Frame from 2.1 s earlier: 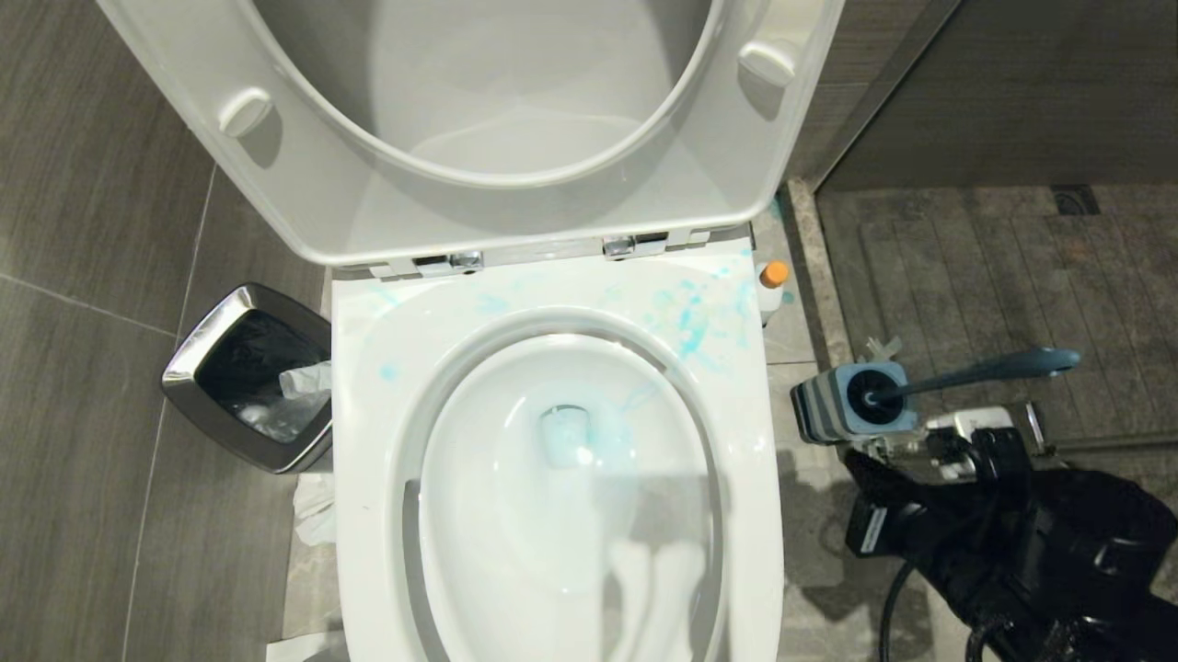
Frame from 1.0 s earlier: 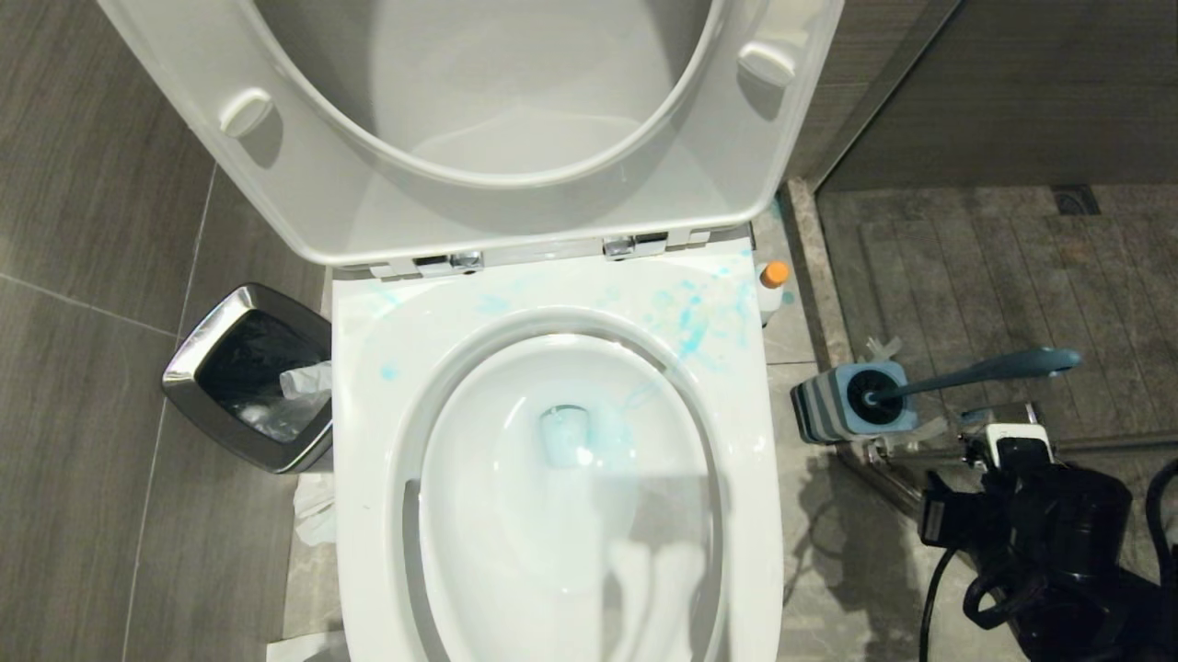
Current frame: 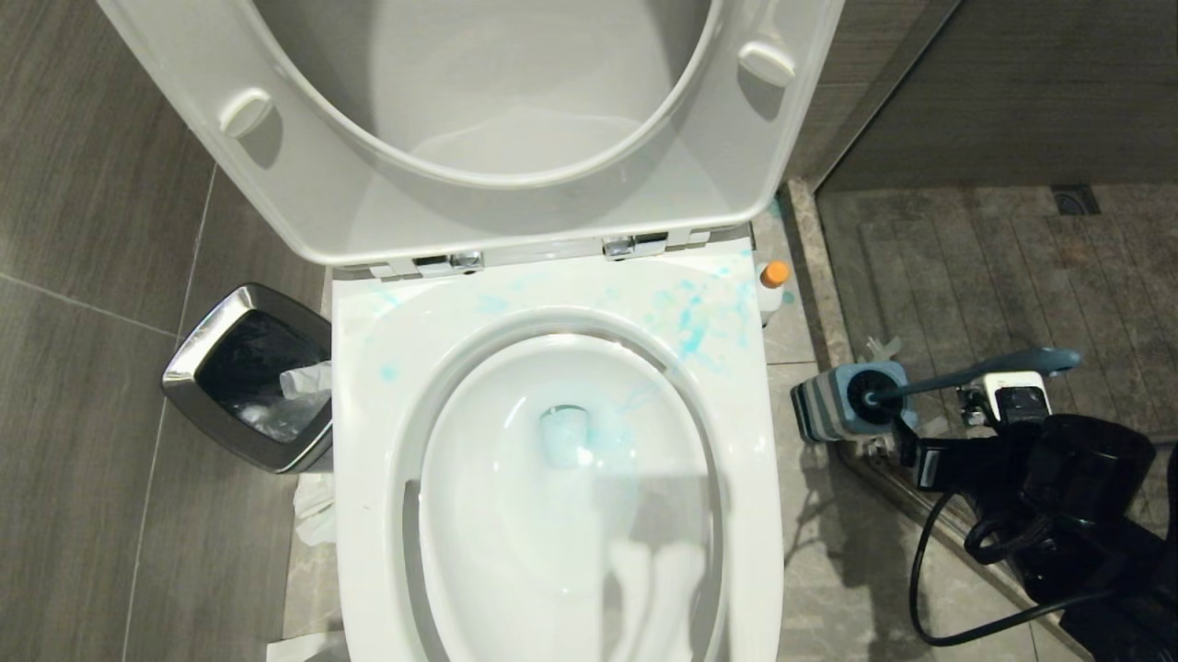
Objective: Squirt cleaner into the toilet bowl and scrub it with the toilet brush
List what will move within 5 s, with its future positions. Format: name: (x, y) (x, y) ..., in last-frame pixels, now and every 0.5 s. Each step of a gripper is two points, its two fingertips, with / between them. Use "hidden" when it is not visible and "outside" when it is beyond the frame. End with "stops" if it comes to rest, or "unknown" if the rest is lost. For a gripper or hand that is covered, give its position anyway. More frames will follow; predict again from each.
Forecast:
blue toilet brush with black bristles: (953, 381) (953, 381) (953, 379) (937, 362) (942, 351) (978, 349) (1011, 345) (1036, 324) (1040, 277) (1026, 219) (983, 201)
robot's right gripper: (897, 426)/(993, 427) (910, 390)/(1008, 382) (895, 368)/(969, 355) (915, 348)/(928, 345) (919, 347)/(932, 344) (967, 357)/(983, 353) (1041, 360)/(1058, 358) (1053, 300)/(1070, 297) (1077, 236)/(1097, 233) (1068, 161)/(1089, 159) (1006, 168)/(1027, 164)

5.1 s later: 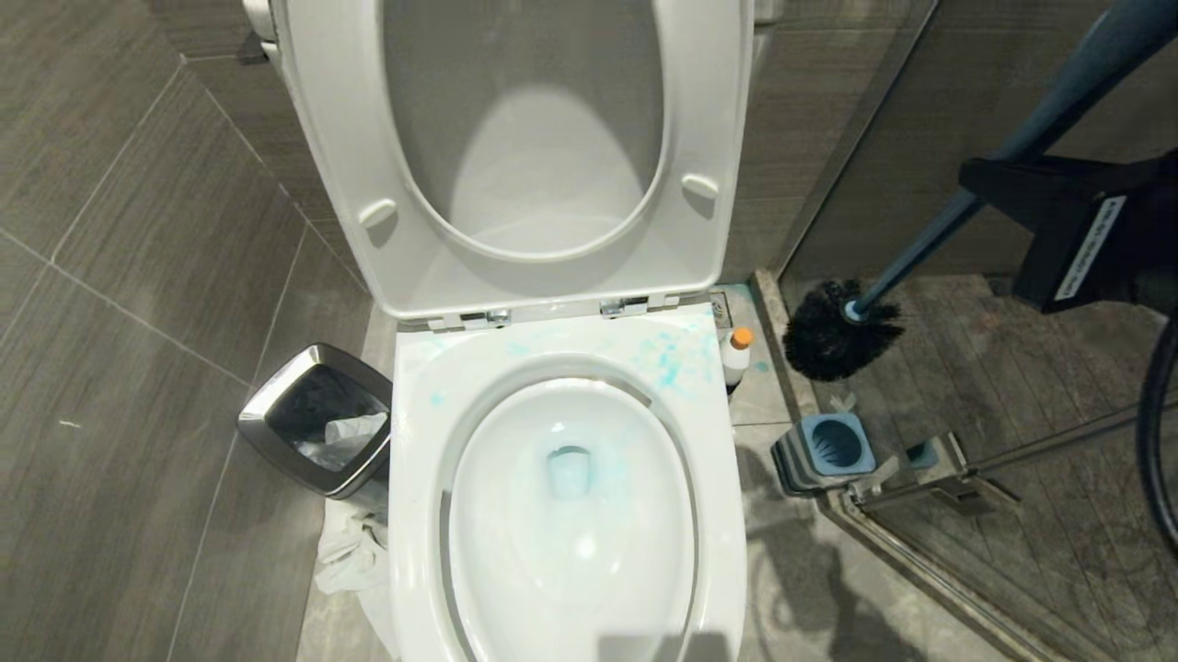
blue toilet brush with black bristles: (970, 199) (823, 204) (684, 238) (588, 365) (574, 402) (561, 438) (552, 449) (554, 390) (548, 383) (535, 386) (513, 418)
robot's right gripper: (974, 168)/(995, 164) (809, 197)/(829, 192) (661, 252)/(678, 248) (578, 353)/(592, 349) (574, 377)/(585, 374) (559, 420)/(569, 417) (550, 432)/(560, 428) (553, 372)/(564, 369) (543, 365)/(554, 362) (527, 365)/(538, 363) (495, 391)/(506, 388)

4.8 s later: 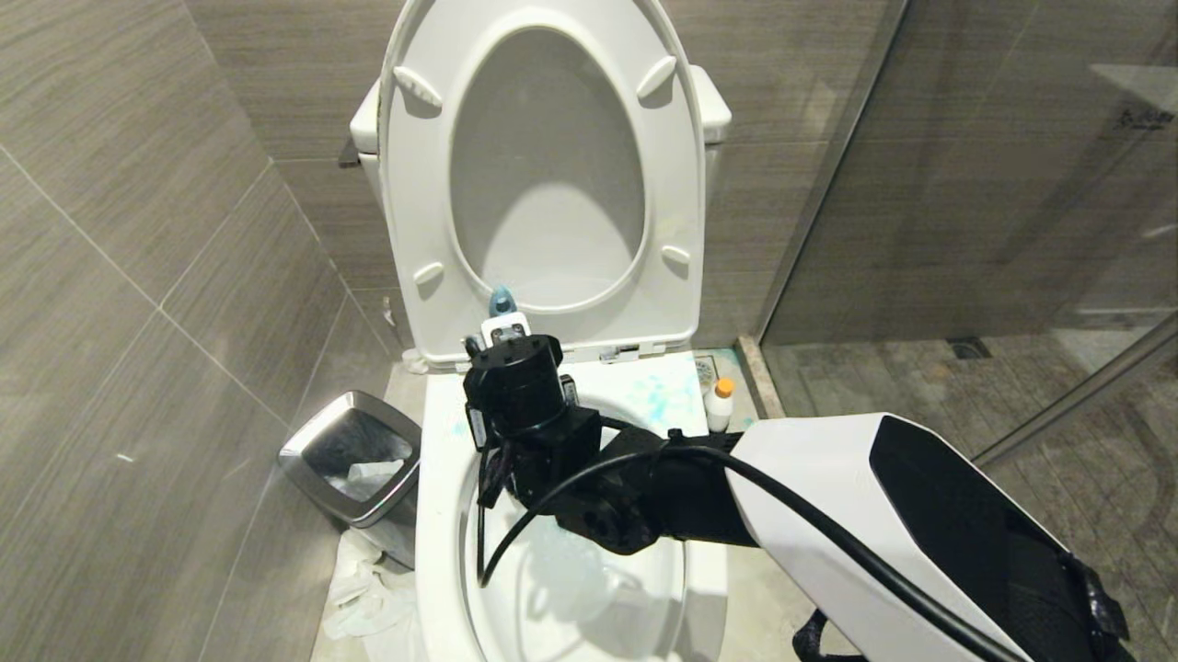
blue toilet brush with black bristles: (523, 399) (499, 446) (512, 509) (539, 563) (611, 562) (664, 477) (646, 416) (599, 386) (550, 393) (510, 473) (488, 551)
robot's right gripper: (508, 382)/(519, 379) (477, 416)/(489, 412) (469, 507)/(482, 501) (527, 541)/(541, 534) (614, 542)/(628, 535) (673, 444)/(686, 441) (646, 395)/(658, 394) (591, 363)/(602, 362) (539, 373)/(550, 371) (478, 428)/(489, 425) (479, 537)/(491, 532)

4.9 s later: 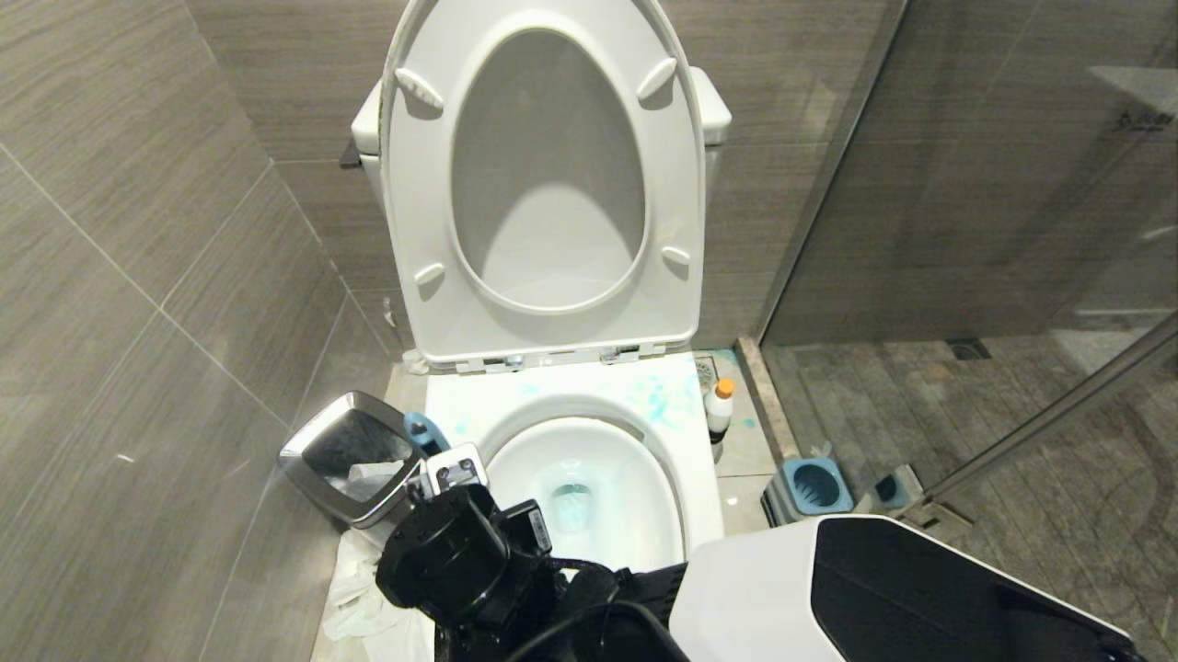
blue toilet brush with black bristles: (480, 531) (513, 597) (580, 546) (618, 479) (606, 421) (559, 411) (525, 449) (518, 500) (546, 517) (586, 517) (645, 494)
robot's right gripper: (472, 509)/(484, 504) (505, 571)/(519, 565) (575, 531)/(588, 527) (624, 464)/(636, 462) (601, 397)/(613, 395) (556, 376)/(567, 375) (510, 414)/(521, 412) (493, 476)/(505, 473) (523, 508)/(536, 504) (573, 504)/(586, 500) (644, 478)/(656, 475)

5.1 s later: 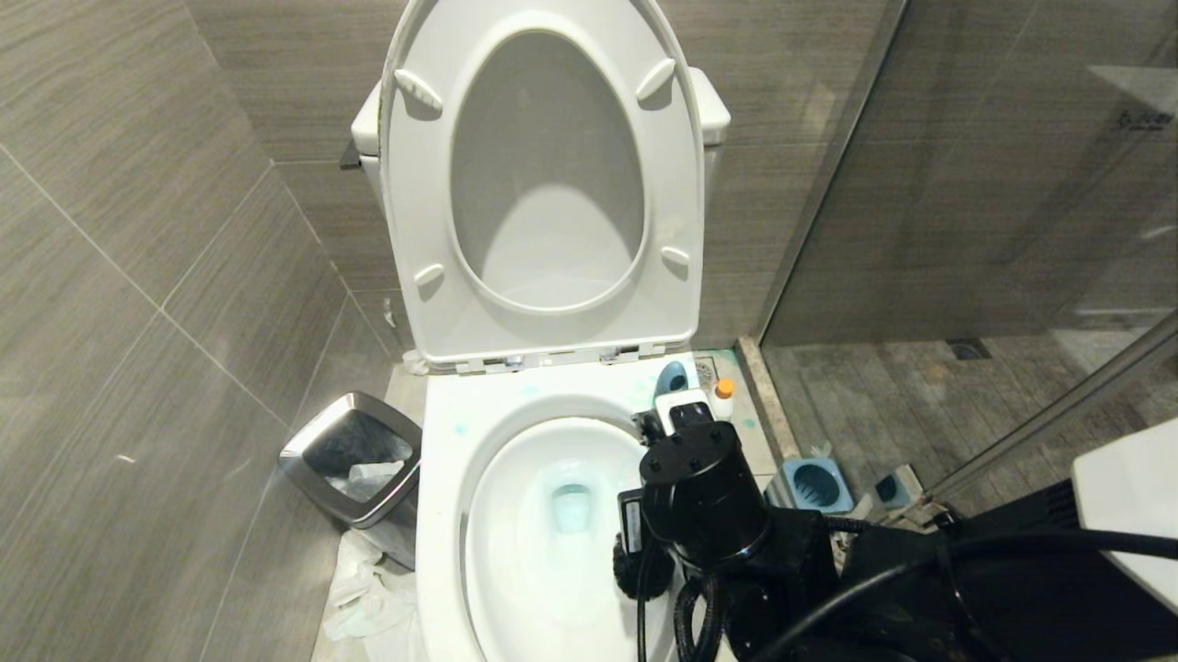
blue toilet brush with black bristles: (653, 491) (633, 454) (610, 419) (581, 424) (552, 432) (537, 508) (521, 584) (582, 595) (643, 543) (678, 460) (639, 408)
robot's right gripper: (650, 472)/(663, 469) (640, 423)/(652, 422) (606, 397)/(617, 396) (576, 395)/(587, 394) (538, 403)/(549, 402) (471, 486)/(483, 483) (490, 565)/(505, 560) (566, 582)/(581, 576) (637, 529)/(651, 526) (681, 439)/(693, 438) (637, 390)/(648, 389)

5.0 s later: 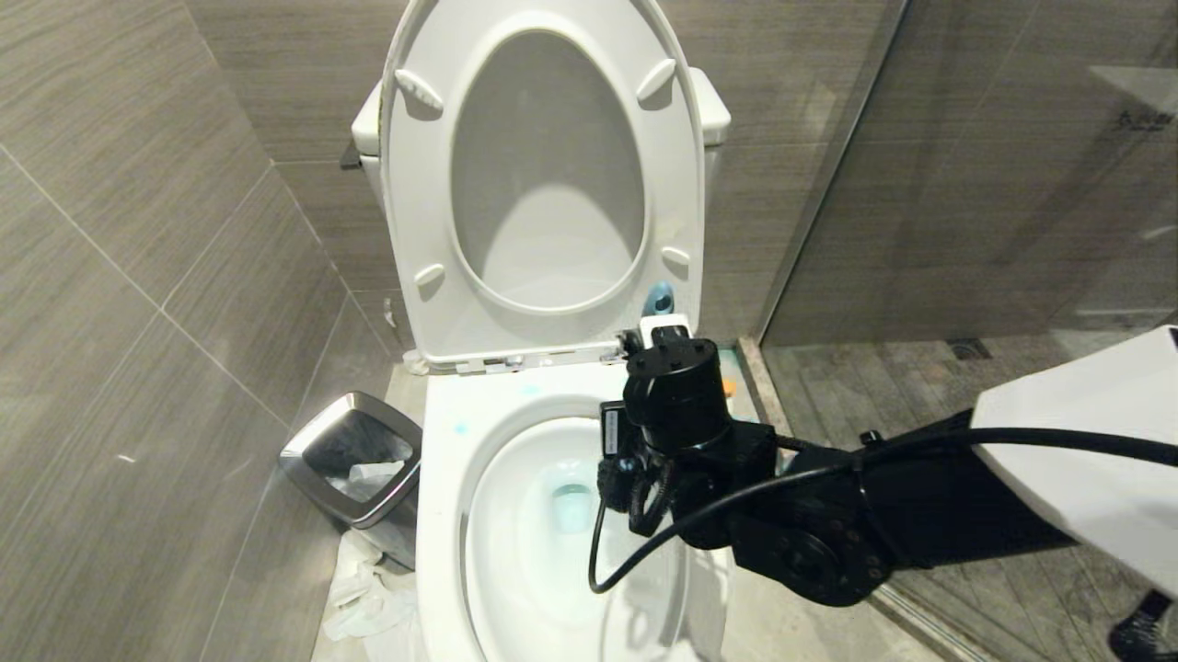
blue toilet brush with black bristles: (639, 408) (587, 394) (555, 423) (552, 438) (564, 440) (563, 447) (565, 441) (569, 424) (570, 446) (581, 435) (594, 419)
robot's right gripper: (637, 390)/(648, 389) (581, 371)/(592, 370) (524, 396)/(535, 394) (544, 435)/(556, 432) (552, 408)/(563, 406) (559, 440)/(569, 438) (555, 415)/(565, 413) (559, 399)/(570, 397) (566, 427)/(576, 426) (575, 414)/(586, 413) (594, 401)/(607, 398)

